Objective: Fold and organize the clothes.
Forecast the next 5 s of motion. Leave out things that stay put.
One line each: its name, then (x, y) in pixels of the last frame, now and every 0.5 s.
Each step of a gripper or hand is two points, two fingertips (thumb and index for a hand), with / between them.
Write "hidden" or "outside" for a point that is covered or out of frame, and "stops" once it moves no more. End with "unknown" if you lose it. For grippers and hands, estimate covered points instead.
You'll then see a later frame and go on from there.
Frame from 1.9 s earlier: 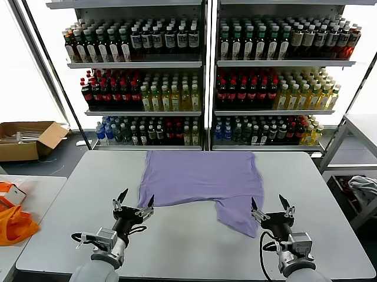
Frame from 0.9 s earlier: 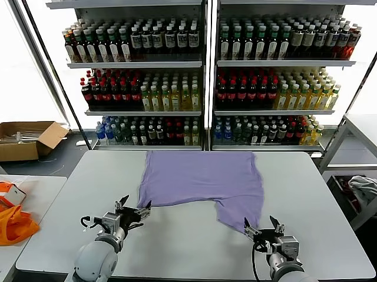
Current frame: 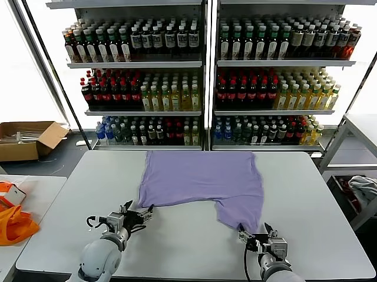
purple T-shirt: (206, 180) (206, 180) (206, 180) (205, 179) (204, 176) (201, 171) stops
robot's left gripper: (133, 203)/(151, 206) (144, 210)/(149, 211) (148, 210)/(149, 210) (148, 202)/(149, 203) (148, 184)/(149, 185) (152, 165)/(153, 165) (153, 162)/(154, 162) (154, 164)/(156, 164) (147, 163)/(158, 164) (141, 168)/(161, 171) (138, 170)/(158, 172)
robot's right gripper: (262, 227)/(240, 227) (255, 228)/(247, 229) (251, 221)/(250, 221) (254, 205)/(252, 206) (255, 184)/(253, 184) (253, 163)/(251, 163) (246, 163)/(245, 163) (245, 158)/(239, 158) (253, 159)/(235, 156) (264, 168)/(243, 167) (267, 176)/(246, 175)

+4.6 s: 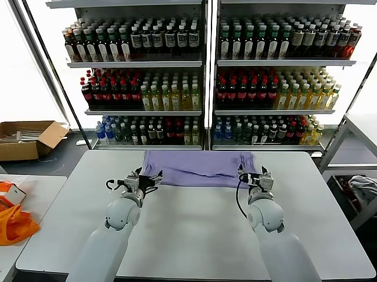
purple T-shirt: (200, 169) (200, 169) (200, 169) (200, 169) (200, 170) (201, 178) (202, 187) (204, 196) (204, 214) stops
robot's left gripper: (140, 168)/(160, 171) (138, 170)/(157, 172) (138, 174)/(154, 176) (145, 179)/(149, 180) (147, 183)/(149, 183) (149, 183)/(150, 184) (145, 186)/(146, 186) (137, 215)/(139, 216) (133, 235)/(140, 237) (121, 226)/(143, 230) (110, 183)/(136, 189)
robot's right gripper: (265, 169)/(244, 168) (268, 177)/(246, 176) (268, 180)/(247, 179) (264, 186)/(247, 185) (257, 187)/(252, 186) (257, 184)/(255, 184) (260, 194)/(258, 194) (271, 224)/(269, 224) (276, 240)/(264, 240) (295, 234)/(266, 232) (302, 161)/(275, 167)

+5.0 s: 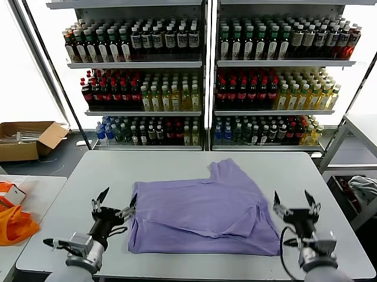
robot's left gripper: (110, 183)/(136, 189) (126, 165)/(150, 172) (137, 163)/(157, 168) (141, 163)/(160, 165) (142, 169)/(161, 172) (132, 178)/(150, 180) (130, 185)/(146, 187) (137, 187)/(142, 188) (142, 187)/(143, 187) (140, 181)/(141, 181) (135, 179)/(136, 179)
robot's right gripper: (302, 161)/(275, 167) (275, 135)/(255, 147) (256, 144)/(239, 152) (242, 152)/(226, 158) (239, 156)/(223, 160) (236, 159)/(220, 162) (236, 163)/(220, 166) (232, 166)/(224, 167) (229, 167)/(228, 167) (228, 159)/(226, 160) (235, 157)/(233, 157)

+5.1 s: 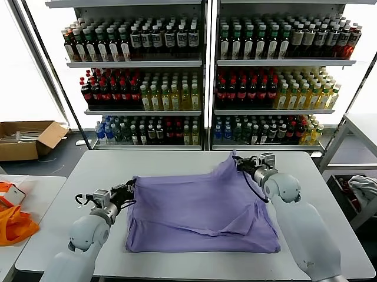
purple T-shirt: (204, 211) (204, 216) (204, 221) (204, 223) (204, 224) stops
robot's left gripper: (133, 179)/(134, 180) (130, 189)/(131, 189) (129, 206)/(130, 206) (128, 213)/(129, 213) (128, 207)/(132, 208) (127, 204)/(140, 207) (135, 206)/(137, 206) (138, 208)/(139, 208) (137, 206)/(138, 206) (135, 210)/(136, 210) (132, 216)/(134, 216)
robot's right gripper: (238, 159)/(237, 159) (248, 176)/(247, 177) (253, 191)/(252, 191) (259, 203)/(258, 203) (257, 209)/(256, 209) (255, 213)/(254, 213) (254, 215)/(253, 215) (253, 215)/(251, 216) (253, 214)/(251, 215) (260, 215)/(259, 215) (264, 210)/(262, 211)

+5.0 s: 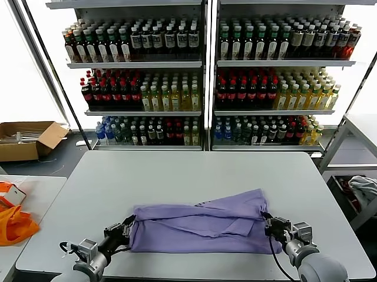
purple T-shirt: (206, 226) (206, 226) (206, 226) (206, 226) (206, 226) (207, 226) (203, 225) (181, 223) (148, 220) (115, 218) (104, 217)
robot's left gripper: (133, 216)/(134, 216) (132, 217)/(133, 217) (128, 210)/(137, 212) (122, 213)/(144, 214) (126, 217)/(147, 216) (137, 219)/(146, 219) (139, 218)/(140, 218) (101, 204)/(102, 204) (14, 183)/(16, 183) (58, 184)/(60, 184) (111, 191)/(112, 191)
robot's right gripper: (264, 211)/(262, 211) (263, 213)/(261, 214) (279, 197)/(263, 201) (284, 188)/(260, 193) (280, 189)/(256, 195) (281, 187)/(257, 193) (281, 185)/(257, 191) (279, 181)/(255, 187) (277, 180)/(253, 186) (280, 180)/(255, 186) (282, 186)/(258, 191)

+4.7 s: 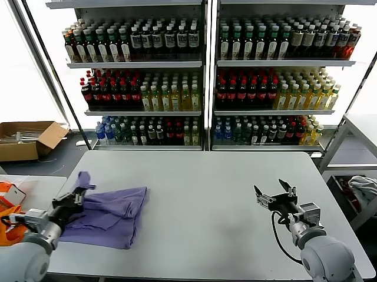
purple T-shirt: (101, 217) (106, 217) (110, 217) (111, 218) (111, 218) (111, 218) (112, 218) (113, 217) (105, 215) (87, 210) (56, 198)
human hand: outside outside outside outside outside (361, 200)/(367, 194) (361, 203)/(368, 198) (363, 206)/(369, 202) (356, 195)/(364, 190) (350, 183)/(359, 177) outside
robot's left gripper: (85, 185)/(86, 185) (122, 196)/(123, 196) (135, 202)/(137, 202) (138, 194)/(151, 195) (85, 188)/(109, 190) (73, 196)/(97, 197) (74, 206)/(96, 205) (80, 212)/(96, 210) (90, 212)/(94, 211) (62, 201)/(63, 201) (37, 177)/(39, 177)
robot's right gripper: (280, 182)/(256, 187) (282, 188)/(257, 193) (279, 191)/(255, 196) (278, 189)/(254, 194) (271, 186)/(248, 192) (272, 186)/(248, 192) (273, 187)/(249, 193) (271, 187)/(248, 192) (271, 186)/(248, 192) (268, 185)/(245, 191) (266, 186)/(244, 192)

